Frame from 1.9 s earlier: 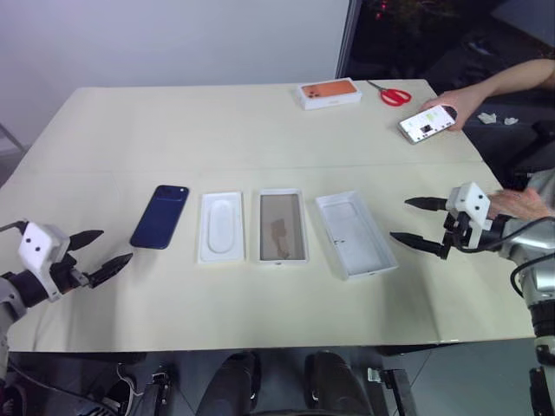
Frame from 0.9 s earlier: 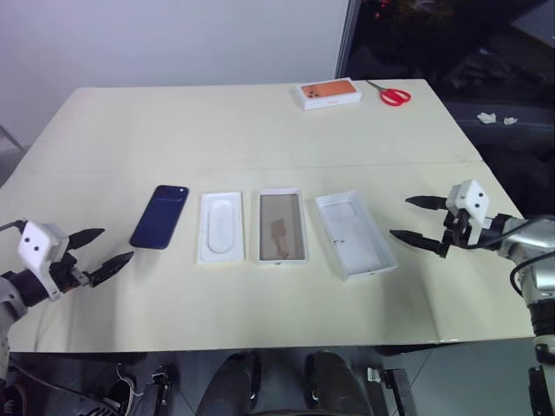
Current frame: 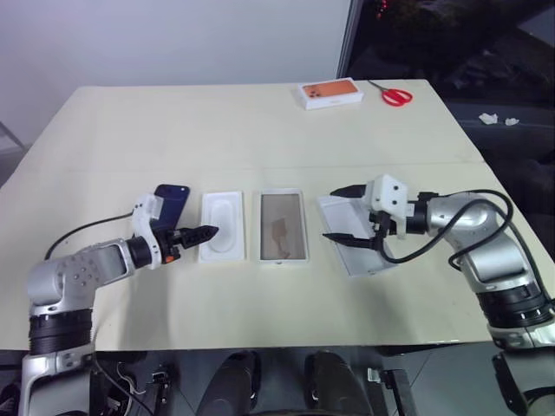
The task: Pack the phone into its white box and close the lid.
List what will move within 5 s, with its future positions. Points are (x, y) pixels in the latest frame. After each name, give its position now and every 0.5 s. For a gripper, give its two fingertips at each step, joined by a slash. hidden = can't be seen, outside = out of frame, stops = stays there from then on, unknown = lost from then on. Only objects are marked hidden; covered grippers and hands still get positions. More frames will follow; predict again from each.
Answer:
white insert tray: (221, 226) (225, 225) (231, 224) (217, 210) (238, 207) (259, 205) (264, 225) (265, 230) stops
white box base with brown interior: (282, 226) (282, 226) (282, 226) (282, 226) (274, 230) (267, 233) stops
left gripper: (213, 231)/(219, 228) (217, 221)/(225, 214) (212, 229)/(216, 225) (198, 213)/(201, 211) (218, 211)/(222, 208) (238, 209)/(243, 206) (246, 222)/(253, 217) (237, 215)/(244, 212) (187, 205)/(211, 214) (161, 199)/(191, 210) (147, 212)/(159, 210)
right gripper: (330, 193)/(322, 234) (331, 192)/(323, 233) (330, 193)/(323, 235) (284, 229)/(279, 270) (277, 231)/(271, 273) (271, 232)/(262, 275) (302, 224)/(296, 256) (275, 196)/(270, 212) (260, 213)/(257, 218) (262, 223)/(259, 225) (228, 213)/(225, 215)

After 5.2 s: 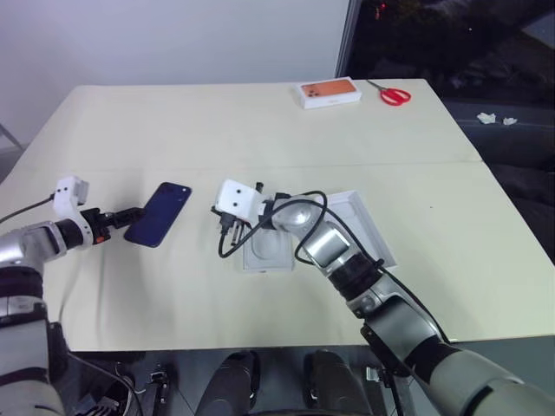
dark blue phone: (159, 214) (179, 220) (193, 223) (204, 225) (209, 224) (206, 223) (203, 223) (199, 225) (196, 223) (186, 213) (192, 211)
left gripper: (141, 217)/(147, 211) (163, 224)/(174, 220) (178, 228)/(188, 223) (188, 230)/(197, 225) (197, 228)/(206, 222) (203, 226)/(212, 220) (204, 230)/(212, 225) (203, 236)/(210, 231) (205, 236)/(210, 231) (194, 225)/(199, 221) (199, 224)/(203, 219)
right gripper: (214, 209)/(212, 211) (215, 224)/(212, 228) (215, 227)/(212, 231) (219, 229)/(216, 233) (221, 230)/(218, 234) (220, 231)/(217, 236) (217, 233)/(215, 237) (213, 228)/(210, 234) (204, 213)/(199, 223) (265, 254)/(266, 280) (265, 258)/(266, 271)

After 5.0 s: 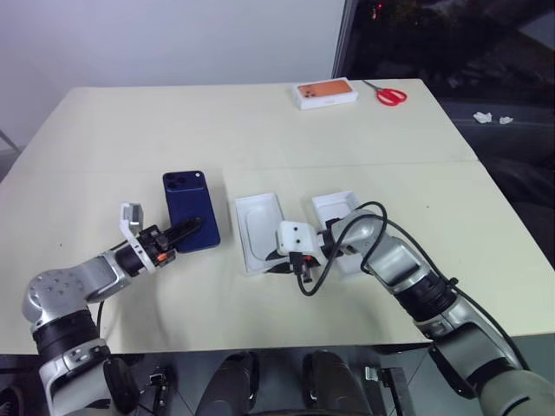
dark blue phone: (192, 211) (193, 188) (213, 202) (233, 213) (238, 214) (239, 215) (240, 217) (241, 217) (242, 217) (244, 218) (249, 218)
white insert tray: (263, 231) (242, 218) (243, 216) (243, 217) (242, 217) (243, 217) (243, 217) (243, 217) (243, 217) (244, 218) (249, 218)
white box base with brown interior: (263, 233) (242, 219) (243, 218) (243, 218) (242, 218) (243, 218) (243, 218) (243, 218) (243, 219) (244, 219) (249, 220)
left gripper: (199, 224)/(203, 219) (203, 201)/(207, 197) (218, 216)/(222, 212) (235, 223)/(241, 219) (238, 217)/(249, 212) (226, 216)/(237, 211) (209, 206)/(216, 202) (218, 204)/(224, 200) (236, 206)/(241, 205) (243, 206)/(246, 208) (213, 207)/(216, 209)
right gripper: (265, 258)/(266, 271) (238, 242)/(235, 254) (261, 232)/(257, 257) (280, 223)/(275, 257) (279, 219)/(271, 252) (276, 214)/(267, 246) (277, 206)/(268, 237) (276, 187)/(262, 218) (273, 191)/(265, 209) (274, 197)/(269, 205) (277, 211)/(274, 220)

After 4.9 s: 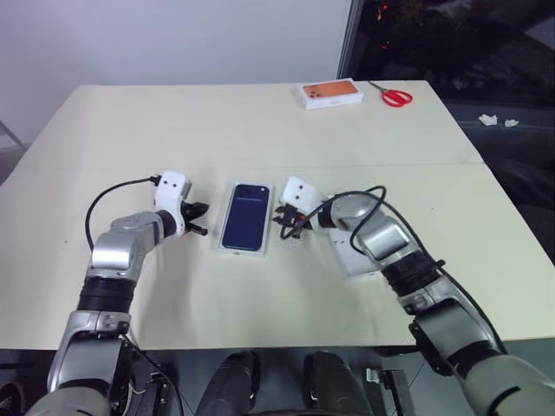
dark blue phone: (246, 218) (262, 219) (313, 226) (318, 224) (314, 224) (312, 222) (314, 222) (313, 222) (313, 222) (312, 222) (309, 221)
white insert tray: (246, 218) (262, 219) (313, 226) (318, 224) (314, 224) (312, 222) (314, 222) (313, 222) (313, 222) (312, 222) (309, 221)
white box base with brown interior: (246, 219) (262, 221) (313, 228) (319, 226) (315, 225) (313, 224) (315, 224) (314, 224) (314, 224) (313, 223) (309, 223)
white box lid with blue phone picture: (354, 234) (367, 239) (388, 243) (389, 241) (392, 241) (416, 241) (421, 242) (421, 241) (420, 240) (389, 215) (315, 158)
left gripper: (206, 205)/(209, 207) (239, 211)/(242, 214) (287, 220)/(290, 223) (290, 216)/(294, 218) (281, 214)/(284, 217) (251, 203)/(256, 208) (229, 211)/(238, 224) (230, 209)/(240, 223) (233, 206)/(245, 219) (230, 202)/(242, 214) (218, 195)/(230, 205)
right gripper: (275, 210)/(271, 219) (288, 217)/(285, 221) (336, 216)/(335, 220) (342, 218)/(340, 223) (341, 229)/(338, 233) (369, 231)/(364, 246) (399, 226)/(377, 240) (403, 241)/(378, 252) (392, 238)/(374, 241) (363, 214)/(357, 212) (302, 160)/(296, 157)

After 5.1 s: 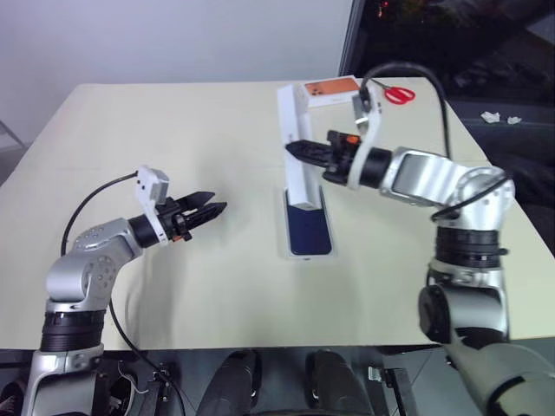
white box lid with blue phone picture: (300, 146) (280, 166) (284, 190) (288, 215) (289, 215) (290, 214) (317, 215) (315, 218) (319, 220) (320, 220) (315, 222)
left gripper: (215, 193)/(227, 204) (234, 196)/(244, 204) (257, 203)/(263, 208) (279, 210)/(283, 212) (258, 204)/(260, 206) (262, 218)/(265, 220) (286, 219)/(289, 221) (284, 216)/(287, 218) (290, 208)/(294, 210) (305, 196)/(309, 198) (250, 195)/(264, 208)
right gripper: (290, 149)/(284, 146) (286, 151)/(277, 151) (306, 157)/(292, 162) (326, 164)/(308, 172) (323, 190)/(320, 192) (323, 198)/(320, 201) (348, 218)/(345, 221) (344, 222)/(342, 224) (351, 212)/(349, 215) (328, 191)/(325, 194) (334, 193)/(327, 215)

